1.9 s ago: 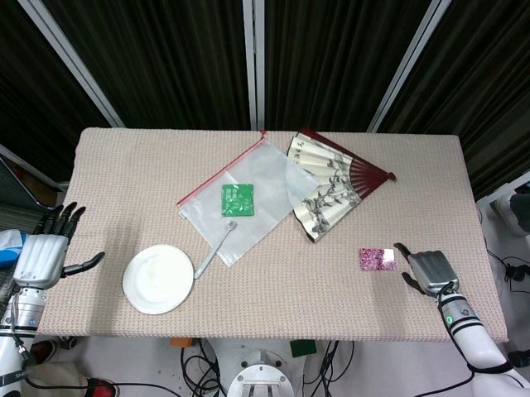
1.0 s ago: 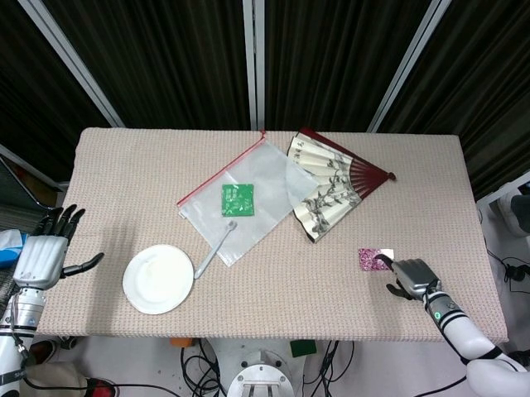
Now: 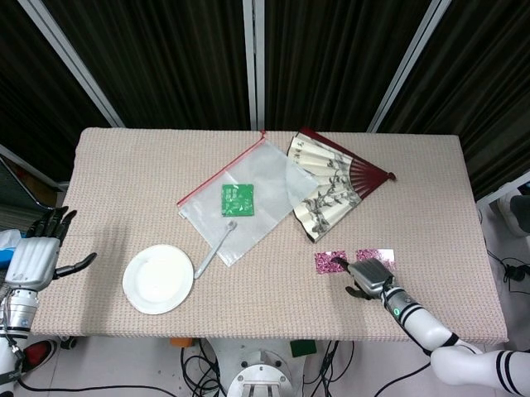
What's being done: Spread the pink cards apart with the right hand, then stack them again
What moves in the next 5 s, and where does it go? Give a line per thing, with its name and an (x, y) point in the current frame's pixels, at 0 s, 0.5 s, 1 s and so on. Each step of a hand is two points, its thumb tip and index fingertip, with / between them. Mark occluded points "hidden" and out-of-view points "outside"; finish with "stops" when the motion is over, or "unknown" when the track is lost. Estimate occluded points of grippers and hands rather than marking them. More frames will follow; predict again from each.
pink patterned card: (373, 260) (373, 260) (373, 260) (371, 275) (372, 291) stops
pink patterned card: (378, 260) (378, 260) (378, 260) (378, 260) (378, 260) (378, 260) (378, 260) (378, 259) (378, 259) (375, 257) (358, 257)
right robot hand: (346, 288)/(331, 260) (361, 283)/(349, 252) (385, 287)/(374, 256) (389, 298)/(377, 272) (389, 309)/(378, 286) (398, 288)/(393, 252) (399, 271)/(398, 230) (387, 271)/(386, 240) (382, 271)/(381, 244) (379, 268)/(378, 246) (363, 266)/(361, 246)

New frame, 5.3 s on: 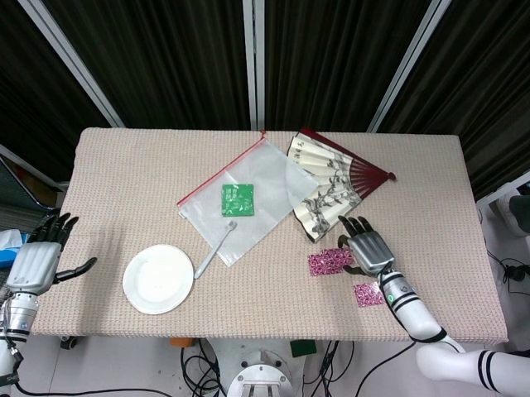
pink patterned card: (372, 294) (372, 294) (372, 294) (372, 294) (372, 294) (372, 294) (372, 294) (372, 294) (372, 294) (373, 294) (362, 282)
right robot hand: (344, 267)/(340, 246) (336, 274)/(332, 252) (333, 274)/(329, 252) (333, 274)/(329, 250) (341, 279)/(335, 252) (370, 298)/(362, 268) (376, 306)/(367, 276) (375, 308)/(366, 277) (376, 308)/(368, 280) (376, 306)/(369, 281) (365, 294)/(360, 271)

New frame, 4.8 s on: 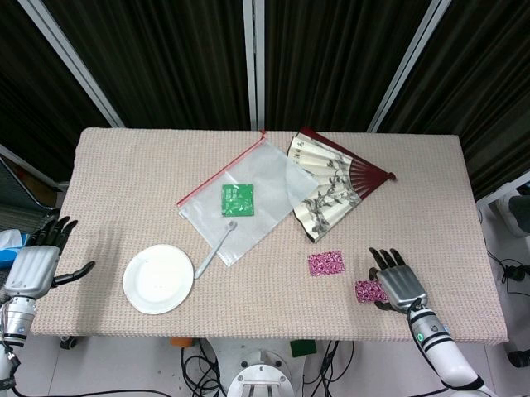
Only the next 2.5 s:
pink patterned card: (373, 290) (346, 270) (328, 265) (323, 265) stops
right robot hand: (375, 303)/(370, 279) (349, 282)/(344, 259) (331, 277)/(327, 253) (326, 276)/(321, 252) (327, 277)/(320, 250) (329, 279)/(320, 247)

